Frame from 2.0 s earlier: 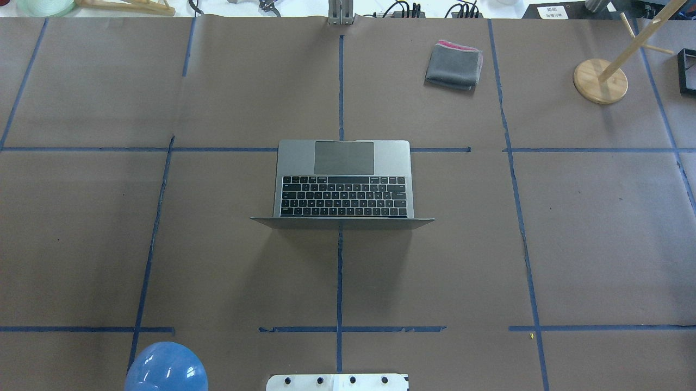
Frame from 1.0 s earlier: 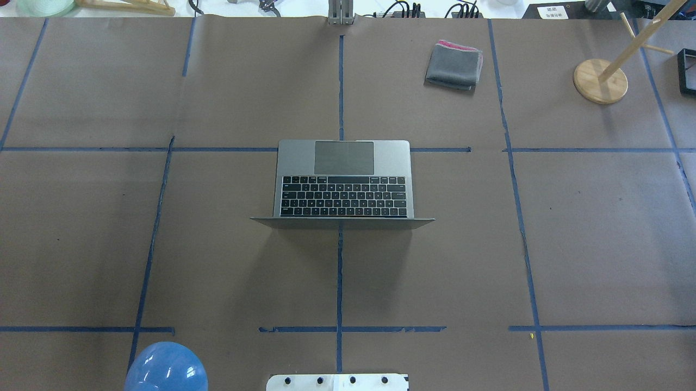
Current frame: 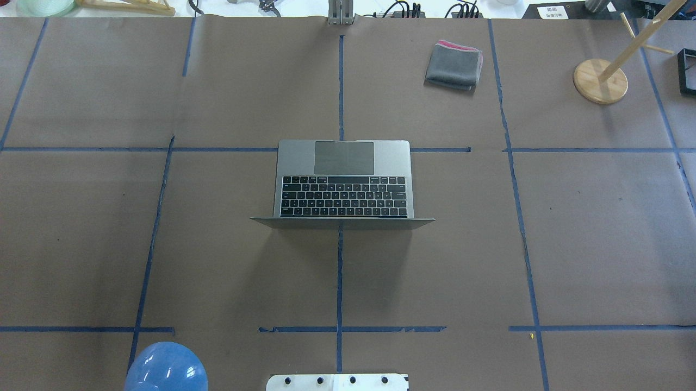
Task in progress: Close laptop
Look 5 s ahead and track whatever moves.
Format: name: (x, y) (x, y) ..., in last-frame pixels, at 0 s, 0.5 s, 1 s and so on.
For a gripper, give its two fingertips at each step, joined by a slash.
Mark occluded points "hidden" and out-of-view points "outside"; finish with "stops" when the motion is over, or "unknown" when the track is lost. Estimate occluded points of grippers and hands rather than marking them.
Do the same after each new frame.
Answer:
glossy blue dome: (166, 371) (166, 371) (166, 371) (166, 371) (166, 371) (166, 371) (166, 371) (166, 371) (171, 372) (194, 375) (195, 375)
robot's left gripper: outside outside outside (42, 170)/(69, 168) (130, 194)/(141, 193) (176, 215)/(182, 215) (198, 243)/(198, 243) (235, 277)/(235, 277) (267, 277)/(267, 277) (280, 282)/(280, 282) (280, 281)/(281, 281)
robot's right gripper: outside outside outside outside (682, 180)/(695, 179) (564, 198)/(575, 198) (514, 233)/(514, 233) (478, 257)/(478, 257) (432, 266)/(432, 266) (412, 263)/(412, 263) (410, 262)/(410, 262)

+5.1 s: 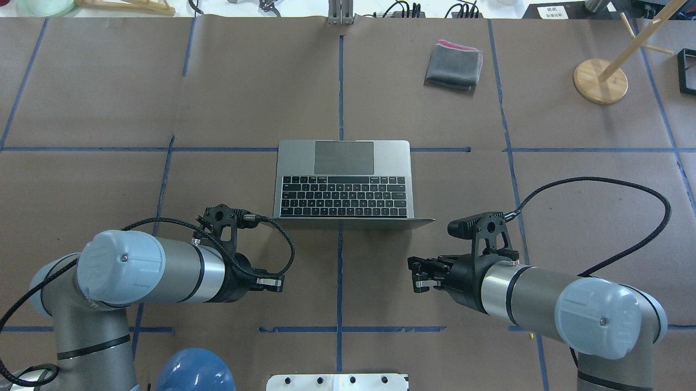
robot's left gripper: (280, 280)/(280, 280) (277, 267)/(278, 267) (280, 251)/(281, 251) (278, 234)/(278, 234) (284, 207)/(284, 207) (288, 194)/(288, 194) (287, 191)/(288, 191) (291, 171)/(291, 171) (293, 156)/(294, 156) (299, 145)/(300, 145) (302, 144)/(302, 144)
robot's right gripper: (409, 262)/(409, 262) (402, 259)/(402, 259) (402, 248)/(402, 248) (392, 231)/(392, 231) (392, 216)/(392, 216) (382, 183)/(382, 183) (377, 154)/(377, 154) (376, 148)/(376, 148) (377, 144)/(377, 144) (374, 137)/(374, 137) (372, 137)/(372, 137)

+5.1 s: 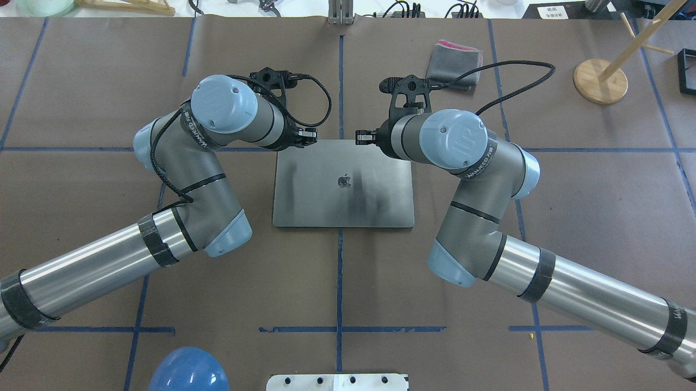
robot's left gripper: (302, 144)/(302, 144) (300, 146)/(300, 146) (301, 147)/(301, 147) (302, 137)/(302, 137) (265, 126)/(283, 124) (174, 102)/(214, 100) (48, 113)/(94, 113) outside outside outside outside
robot's right gripper: (371, 137)/(371, 137) (367, 132)/(367, 132) (368, 128)/(368, 128) (370, 124)/(370, 124) (389, 114)/(394, 114) (449, 107)/(485, 108) (565, 144)/(614, 135) (665, 157)/outside outside outside outside

